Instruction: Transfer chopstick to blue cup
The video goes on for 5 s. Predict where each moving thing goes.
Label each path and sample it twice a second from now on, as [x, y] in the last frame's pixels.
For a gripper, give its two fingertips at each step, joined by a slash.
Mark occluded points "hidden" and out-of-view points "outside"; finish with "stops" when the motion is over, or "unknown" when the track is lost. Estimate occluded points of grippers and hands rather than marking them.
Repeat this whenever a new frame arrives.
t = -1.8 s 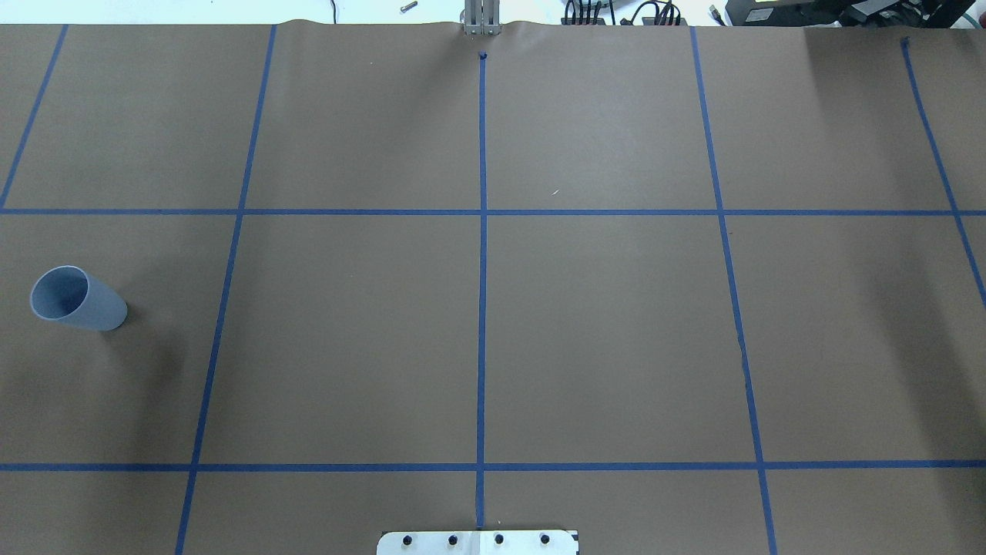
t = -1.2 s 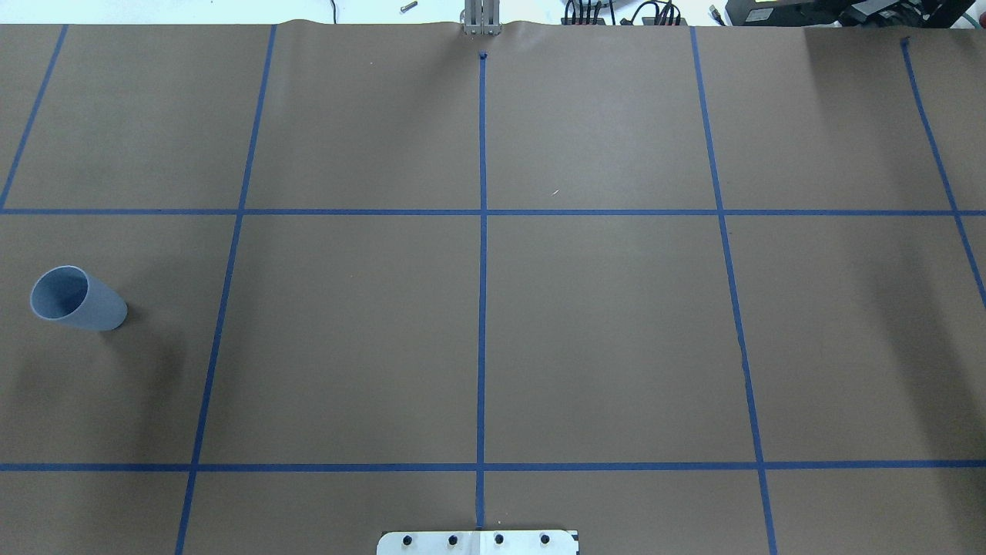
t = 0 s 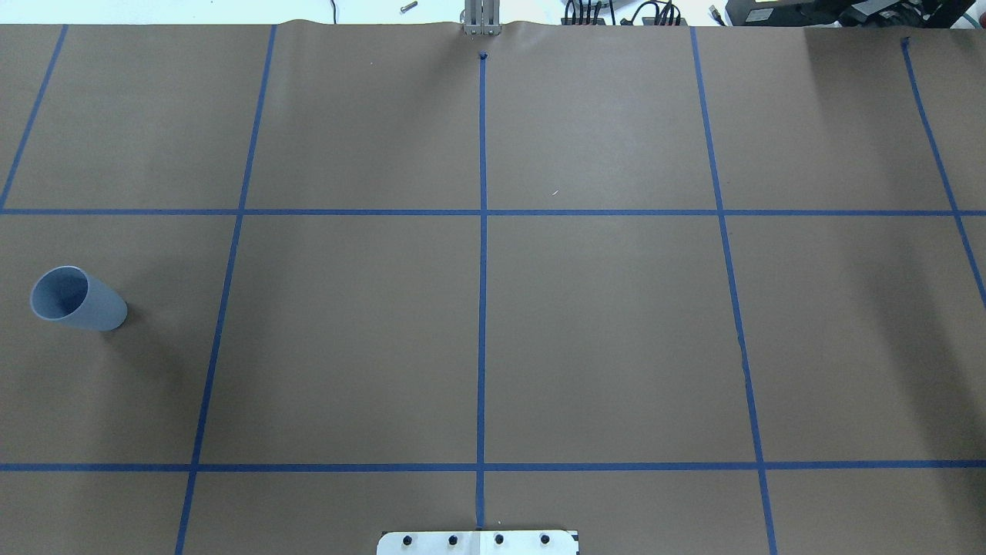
blue cup: [77, 299] [77, 299] [77, 299] [79, 300] [120, 274] [249, 231] [412, 258] [465, 274] [470, 278] [476, 282] [478, 284]
robot's left gripper: outside outside/[37, 258] [17, 280]/[65, 290] [47, 293]/[64, 297] [76, 284]/[79, 285] [212, 220]/[215, 220] [403, 256]/[406, 256] [454, 285]/[457, 284] [452, 281]/[465, 281] [337, 206]/[398, 207] [86, 134]/[141, 151]

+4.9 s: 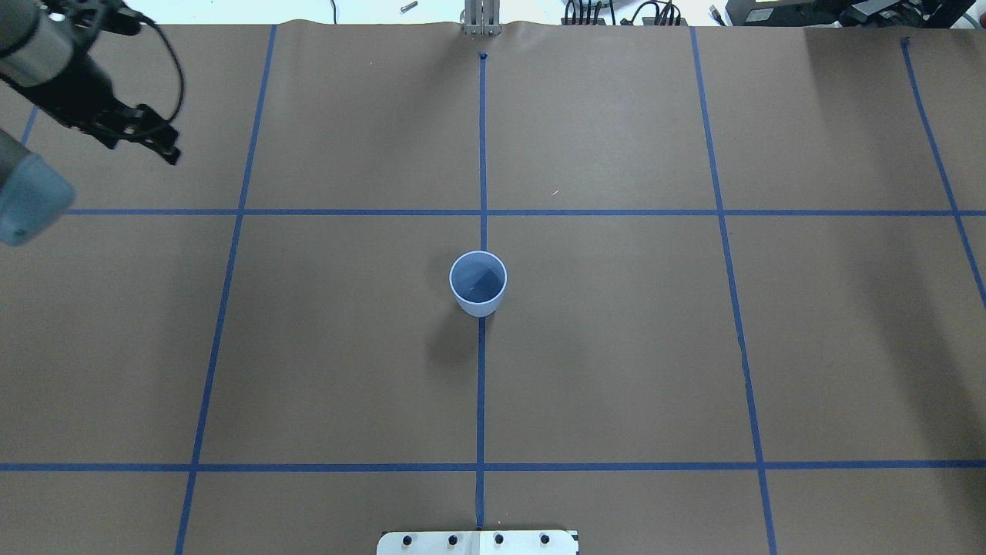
robot's left gripper: [122, 142]/[178, 157] outside outside outside outside outside outside outside outside outside outside

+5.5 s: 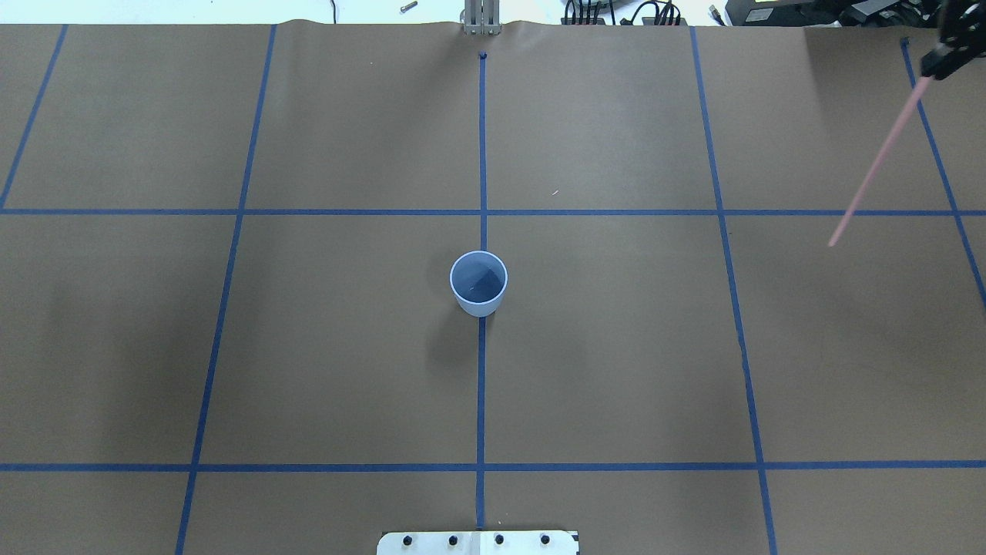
pink chopstick: [881, 159] [643, 182] [534, 181] [509, 230] [501, 252] stops
robot's right gripper: [925, 71]/[933, 72] [677, 117]/[683, 120] [563, 127]/[569, 131] [533, 174]/[539, 177] [520, 210]/[526, 213] [503, 200]/[532, 214] [550, 110]/[622, 134] [759, 42]/[836, 47] [976, 85]/outside outside outside

